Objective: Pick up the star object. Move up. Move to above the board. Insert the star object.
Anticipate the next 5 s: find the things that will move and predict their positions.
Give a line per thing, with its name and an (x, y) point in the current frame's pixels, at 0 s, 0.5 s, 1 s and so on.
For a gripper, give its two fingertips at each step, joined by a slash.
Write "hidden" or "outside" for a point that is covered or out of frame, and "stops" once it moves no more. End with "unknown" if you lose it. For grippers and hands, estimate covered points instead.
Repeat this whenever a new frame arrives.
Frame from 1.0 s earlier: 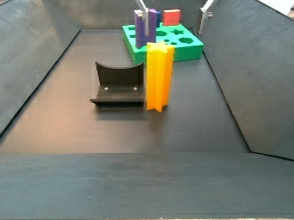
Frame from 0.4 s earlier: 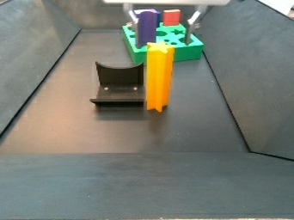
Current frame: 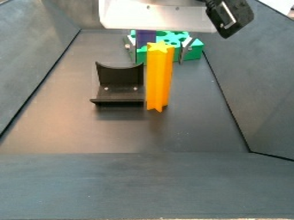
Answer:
yellow star-shaped peg: (159, 76) (157, 75) (157, 73) (157, 68) (156, 50) (146, 33) (151, 18) (157, 8) (161, 1) hidden (175, 6)
gripper: (137, 61)/(177, 62) (148, 60)/(166, 61) (149, 60)/(166, 60) (148, 54)/(167, 55) (147, 32)/(167, 33) outside outside outside outside outside outside

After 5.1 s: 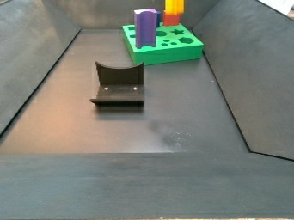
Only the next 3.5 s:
yellow star-shaped peg: (175, 6) (180, 10) (182, 12) (181, 14) (180, 15) stops
gripper: outside outside outside outside outside outside (175, 2)/(184, 4) (178, 8)/(187, 10)

